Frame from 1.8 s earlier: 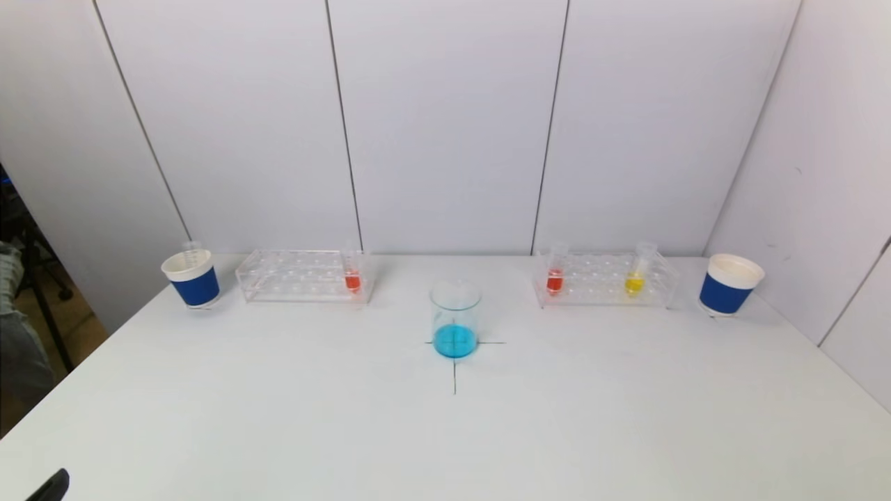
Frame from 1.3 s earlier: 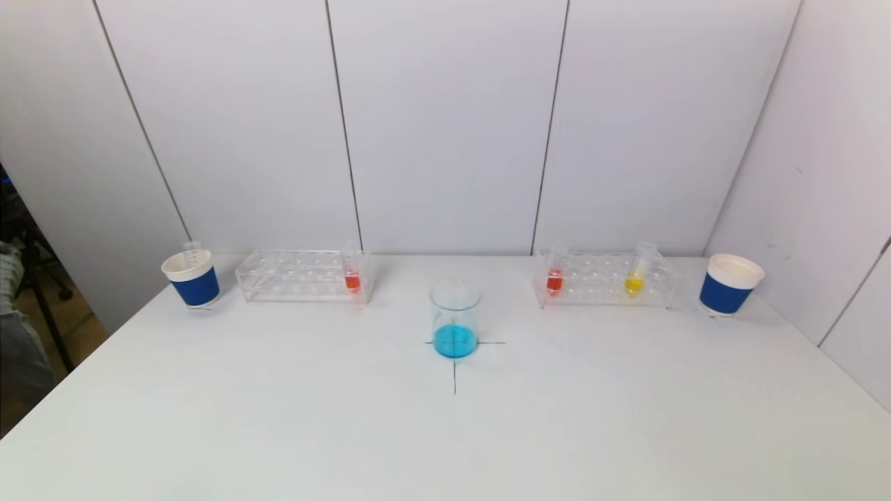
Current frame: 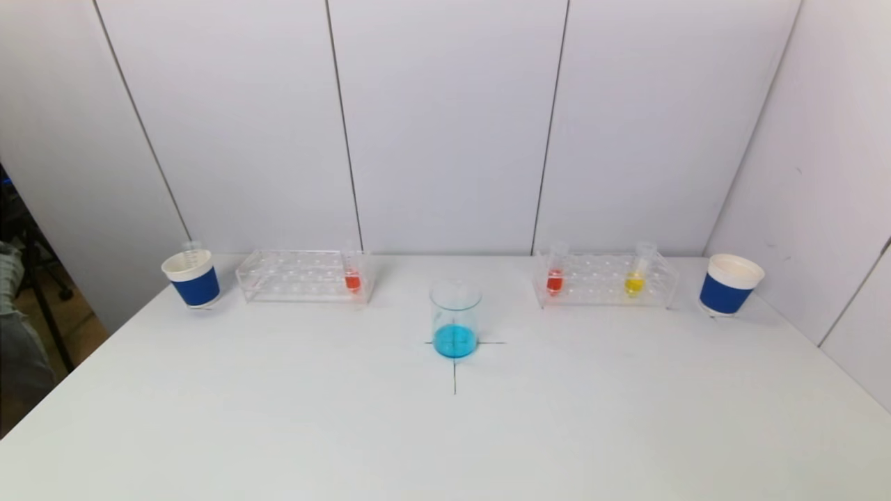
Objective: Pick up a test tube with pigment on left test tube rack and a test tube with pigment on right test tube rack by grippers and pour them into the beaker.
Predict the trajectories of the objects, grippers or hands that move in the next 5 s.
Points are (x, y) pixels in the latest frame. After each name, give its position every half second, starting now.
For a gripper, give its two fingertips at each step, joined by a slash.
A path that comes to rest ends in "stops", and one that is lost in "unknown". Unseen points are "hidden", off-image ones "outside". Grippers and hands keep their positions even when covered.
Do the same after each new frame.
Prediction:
robot's right gripper: outside outside outside outside outside outside outside outside outside outside (878, 190)/outside

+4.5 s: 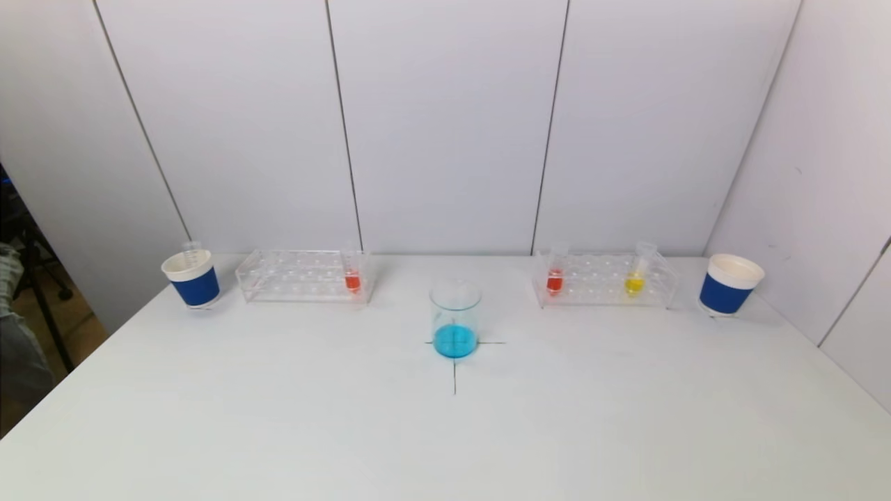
robot's right gripper: outside (887, 190)/outside (768, 195)/(871, 199) (690, 221)/(781, 221) (635, 240)/(716, 239) (597, 252)/(669, 252) (573, 258)/(639, 258) (557, 259)/(620, 259) (548, 258)/(608, 259) (544, 252)/(602, 254) (538, 249)/(594, 252)

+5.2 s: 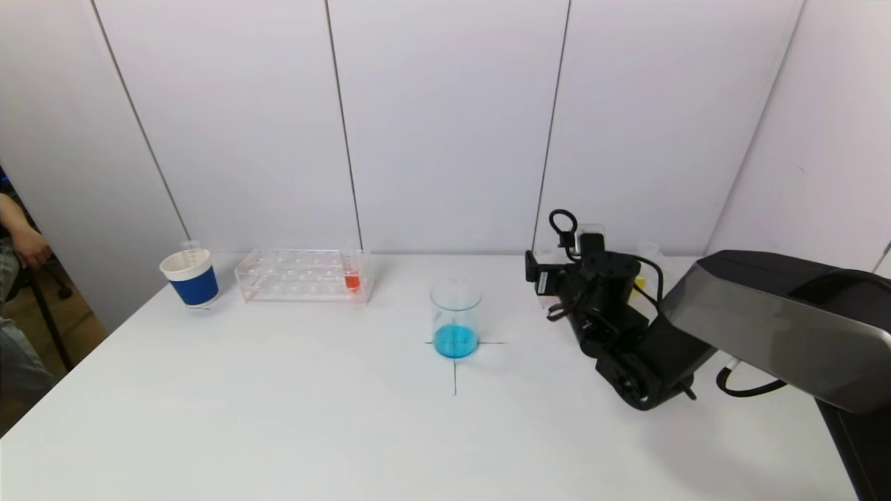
robot's right gripper: (536, 249)/(591, 252) (535, 247)/(590, 251) (536, 242)/(590, 246) (535, 242)/(589, 246) (534, 243)/(588, 247) (533, 244)/(587, 248) (533, 244)/(587, 248) (534, 244)/(588, 248) (544, 244)/(578, 246) (554, 245)/(567, 246) (554, 245)/(567, 246)

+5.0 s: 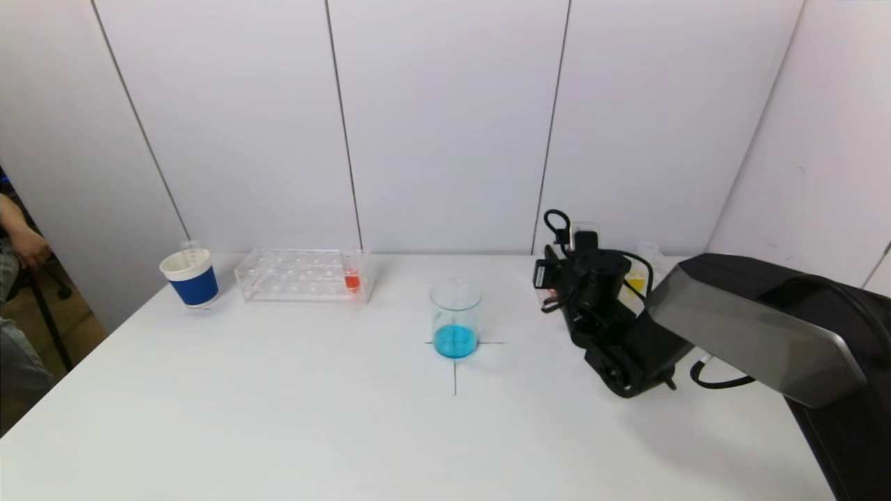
test tube with red pigment: (555, 270) (558, 265) (563, 245) (569, 213) (564, 176) (545, 159) (518, 167) (491, 175) (480, 182) (476, 198) (476, 227)
robot's right gripper: (554, 245)/(567, 246) (555, 242)/(568, 243) (561, 222)/(575, 222) (572, 186)/(588, 186) (569, 143)/(585, 141) (537, 125)/(553, 120) (503, 135)/(516, 127) (475, 159)/(485, 147) (465, 173)/(471, 158) (460, 192)/(465, 176) (460, 226)/(463, 211)

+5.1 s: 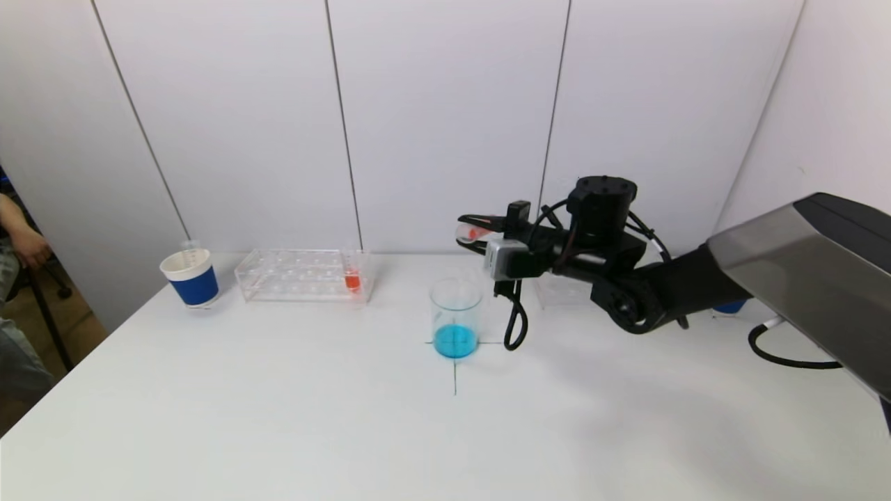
test tube with red pigment: (476, 231) (477, 234) (477, 236) (477, 237) (477, 237) (476, 230) (476, 230) (475, 225) (473, 219) (478, 205) (491, 182)
robot's right gripper: (461, 228)/(463, 213) (462, 235)/(464, 221) (462, 238)/(463, 224) (462, 240)/(462, 226) (462, 239)/(462, 225) (462, 232)/(461, 219) (461, 232)/(459, 220) (462, 230)/(460, 219) (456, 225)/(457, 211) (456, 197)/(464, 183) (464, 168)/(478, 159)

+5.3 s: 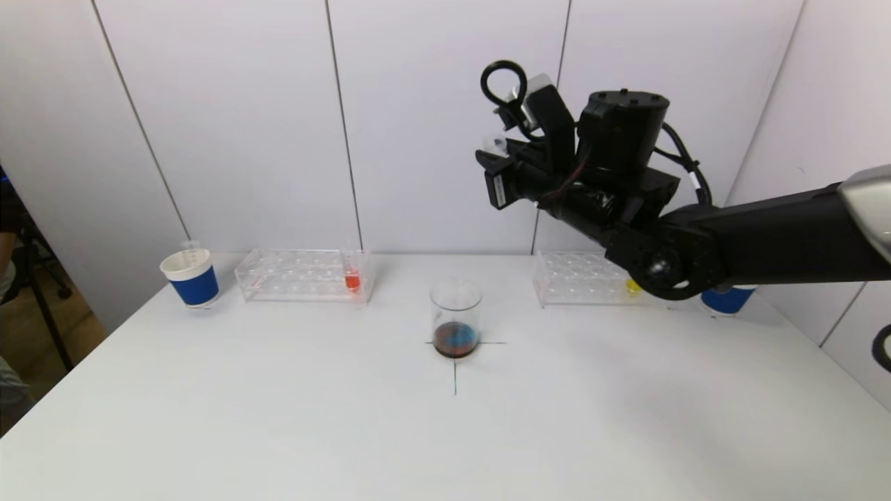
test tube with red pigment: (498, 170) (598, 118) (703, 90) (763, 117) (767, 160) (756, 196) (743, 216) (741, 230) (740, 243) (739, 251) (738, 255)
robot's right gripper: (488, 143)/(503, 136) (596, 72)/(614, 69) (703, 57)/(723, 56) (767, 84)/(787, 84) (774, 136)/(793, 137) (753, 168)/(770, 170) (739, 196)/(755, 197) (738, 205)/(754, 207) (738, 217)/(753, 219) (738, 229)/(753, 231) (738, 231)/(753, 233)

